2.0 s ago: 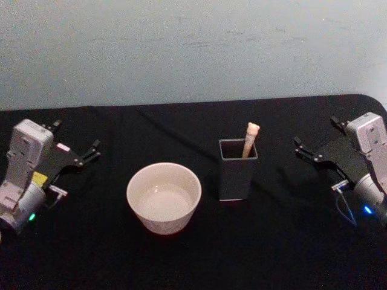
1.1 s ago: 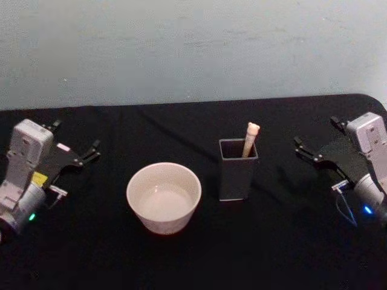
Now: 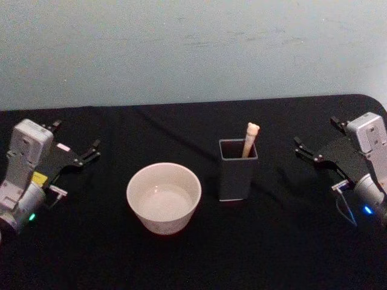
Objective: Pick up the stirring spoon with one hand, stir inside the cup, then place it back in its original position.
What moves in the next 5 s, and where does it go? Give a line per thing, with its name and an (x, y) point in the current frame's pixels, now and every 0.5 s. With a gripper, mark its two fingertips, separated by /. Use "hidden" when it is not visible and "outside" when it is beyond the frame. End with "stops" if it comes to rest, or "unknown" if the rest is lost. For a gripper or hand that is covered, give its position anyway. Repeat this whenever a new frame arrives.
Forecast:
metal spoon with beige handle: (246, 155) (246, 155) (246, 155) (246, 155) (246, 155) (246, 155) (246, 155) (245, 155) (244, 153) (246, 133) (245, 109)
robot's right gripper: (299, 140)/(334, 121) (298, 139)/(332, 120) (280, 138)/(310, 120) (256, 149)/(281, 128) (240, 145)/(263, 124) (237, 145)/(260, 124) (240, 141)/(256, 126) (246, 137)/(252, 131) (246, 135)/(251, 130) (250, 112)/(255, 106) (253, 86)/(259, 81)

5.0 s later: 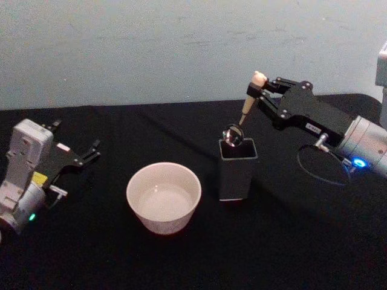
metal spoon with beige handle: (245, 109) (223, 108) (187, 136) (172, 161) (166, 168) (170, 169) (180, 172) (172, 184) (170, 172) (174, 168) (176, 181)
robot's right gripper: (253, 86)/(259, 81) (230, 84)/(235, 78) (190, 114)/(194, 106) (171, 145)/(174, 137) (164, 150)/(168, 142) (169, 150)/(173, 142) (183, 153)/(186, 146) (166, 171)/(170, 163) (156, 154)/(161, 147) (172, 147)/(177, 140) (180, 162)/(184, 155)

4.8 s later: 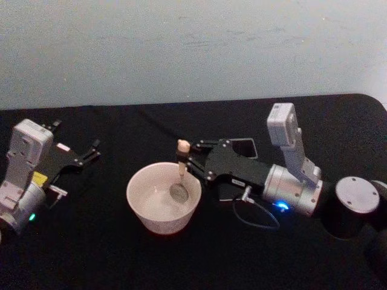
metal spoon with beige handle: (181, 172) (169, 195) (158, 178) (175, 172) (172, 183) (164, 197) (166, 178) (174, 169) (175, 168) (173, 166) (171, 164)
robot's right gripper: (180, 154)/(185, 147) (167, 177)/(171, 170) (155, 161)/(159, 154) (171, 151)/(176, 144) (181, 165)/(185, 158) (164, 180)/(167, 173) (160, 153)/(165, 147) (173, 150)/(177, 143) (181, 165)/(185, 158) (163, 173)/(167, 166) (166, 146)/(171, 140)

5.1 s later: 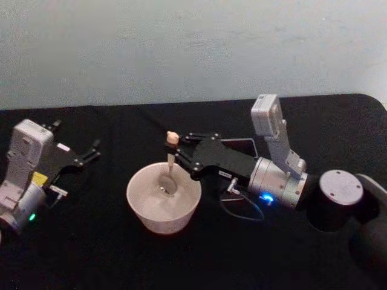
metal spoon with beige handle: (171, 164) (184, 143) (197, 122) (215, 110) (240, 111) (250, 116) (245, 128) (238, 143) (233, 159) stops
robot's right gripper: (169, 145)/(173, 138) (174, 145)/(178, 138) (190, 115)/(195, 108) (225, 80)/(230, 73) (255, 84)/(260, 77) (256, 100)/(261, 93) (251, 103)/(256, 96) (240, 124)/(245, 119) (234, 141)/(239, 136) (234, 144)/(239, 139) (230, 146)/(240, 136)

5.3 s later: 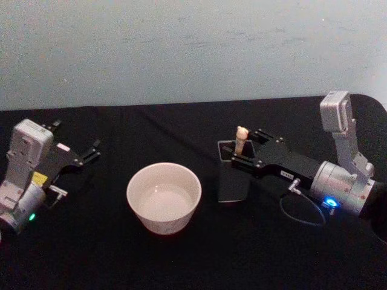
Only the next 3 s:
robot's right gripper: (226, 149)/(243, 133) (230, 131)/(255, 108) (269, 104)/(303, 89) (265, 138)/(298, 124) (266, 136)/(299, 122) stops

